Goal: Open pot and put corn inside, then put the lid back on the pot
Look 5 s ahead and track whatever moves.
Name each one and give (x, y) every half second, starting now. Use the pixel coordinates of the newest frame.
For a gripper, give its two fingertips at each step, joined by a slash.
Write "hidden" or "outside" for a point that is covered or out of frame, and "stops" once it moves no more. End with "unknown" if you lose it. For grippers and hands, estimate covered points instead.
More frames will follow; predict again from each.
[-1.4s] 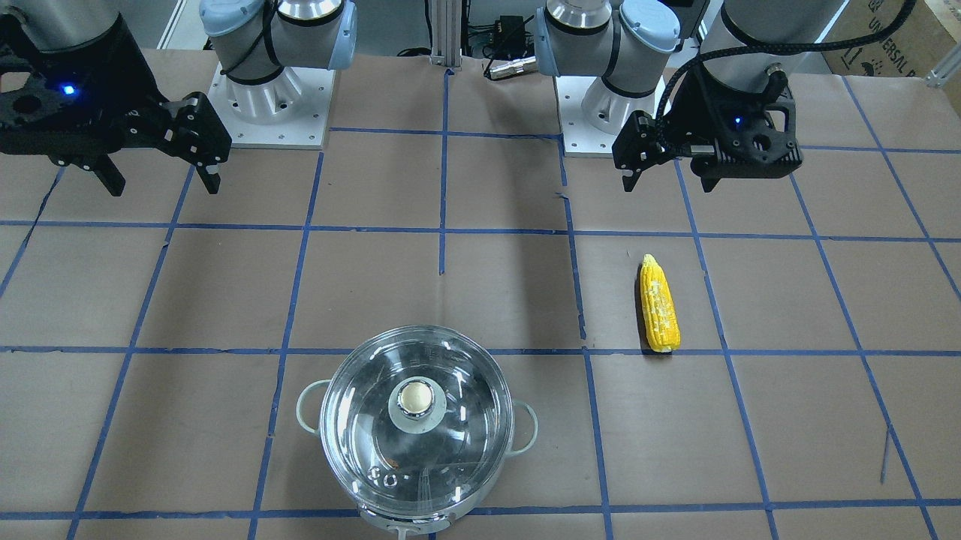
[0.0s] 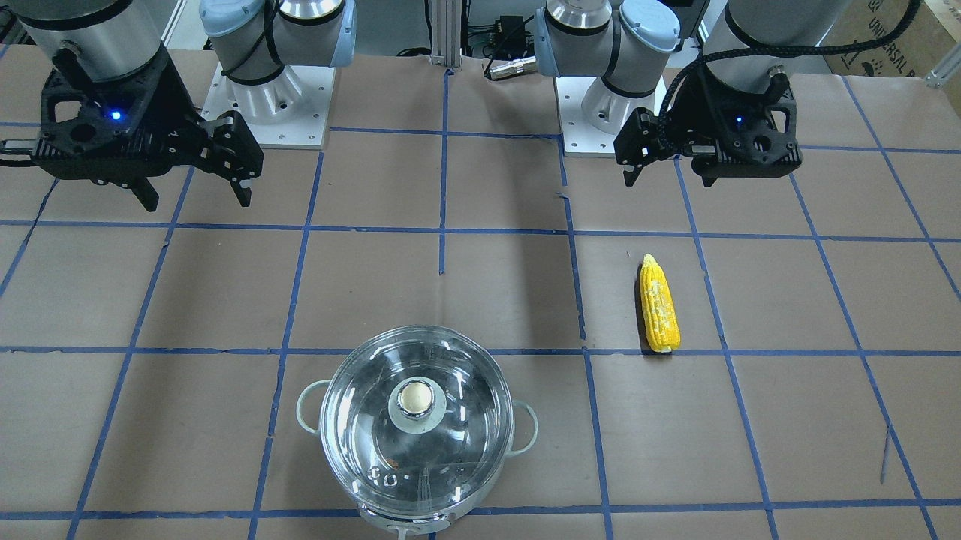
glass pot lid with knob: (416, 422) (416, 422) (416, 422) (416, 422) (416, 422) (416, 422) (415, 423) (412, 425) (409, 427) (366, 404) (299, 368)
robot's right gripper: (248, 206)/(164, 211) (276, 214)/(192, 219) (365, 283)/(283, 298) (432, 382)/(356, 401) (438, 416)/(365, 435) (441, 410)/(371, 429) (448, 402)/(381, 422) (447, 402)/(383, 421) (434, 412)/(391, 425) (429, 411)/(392, 422) (367, 361)/(324, 373)

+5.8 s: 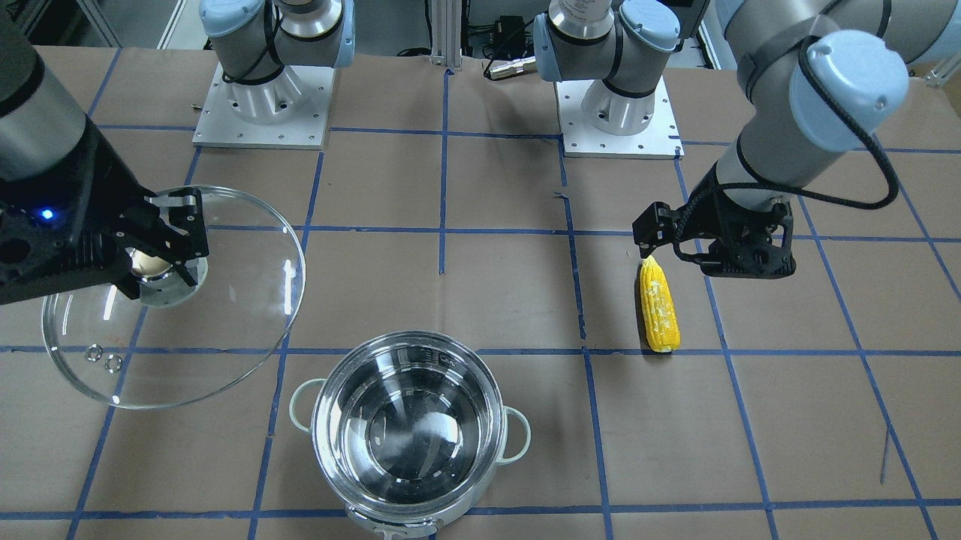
glass pot lid with knob: (174, 297) (161, 277) (151, 281) (142, 289) (132, 297) (132, 297) (132, 296) (133, 297) (187, 321) (254, 351) (322, 381)
yellow corn cob: (658, 305) (658, 305) (663, 310) (669, 316) (675, 322) (598, 356) (477, 405) (430, 435) (414, 439) (403, 435) (393, 432)
robot's left gripper: (709, 255)/(646, 253) (708, 299)/(654, 294) (684, 316)/(636, 312) (667, 312)/(645, 310) (682, 329)/(658, 328) (616, 363)/(588, 361) (492, 408)/(461, 404) (444, 440)/(424, 438) (472, 443)/(405, 434) (557, 407)/(485, 399) (677, 295)/(604, 289)
robot's right gripper: (196, 282)/(146, 293) (185, 261)/(134, 269) (151, 275)/(99, 281) (147, 283)/(95, 289) (149, 286)/(98, 292) (149, 285)/(98, 291) (148, 284)/(97, 289) (150, 284)/(99, 290) (152, 287)/(101, 293) (205, 329)/(156, 335) (338, 374)/(295, 379)

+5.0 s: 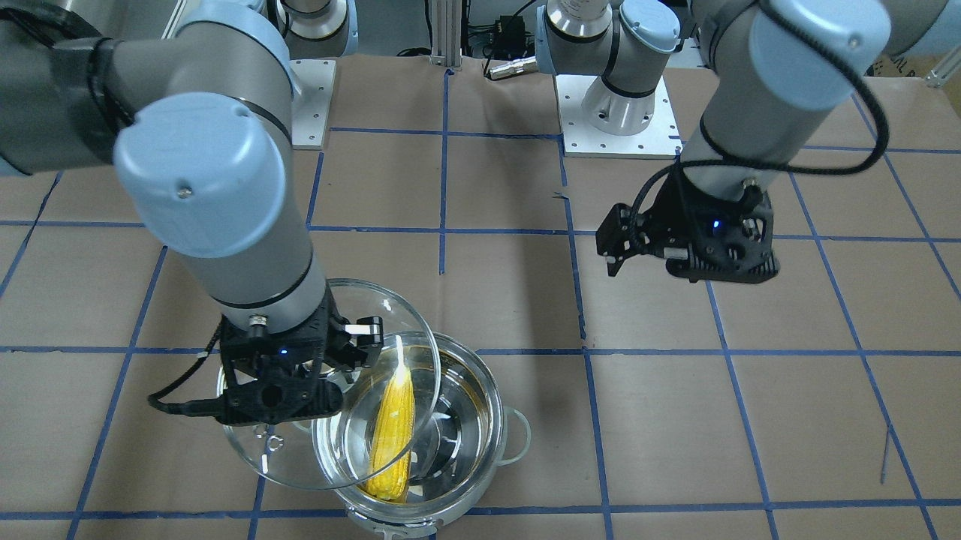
glass pot lid with knob: (327, 384) (373, 403) (406, 418) stops
robot's left gripper: (682, 285)/(609, 279) (699, 225)/(625, 219) (692, 231)/(619, 225) (690, 232)/(618, 226) (690, 230)/(618, 225) (691, 229)/(618, 223) (691, 228)/(619, 222) (693, 217)/(621, 212) stops
robot's right gripper: (347, 375)/(304, 380) (413, 397)/(375, 403) (429, 411)/(392, 416) (431, 417)/(394, 422) (432, 418)/(395, 424) (447, 412)/(379, 423) (380, 407)/(297, 417) (244, 311)/(153, 317) (250, 201)/(165, 205) (263, 161)/(183, 165) (263, 160)/(184, 163)

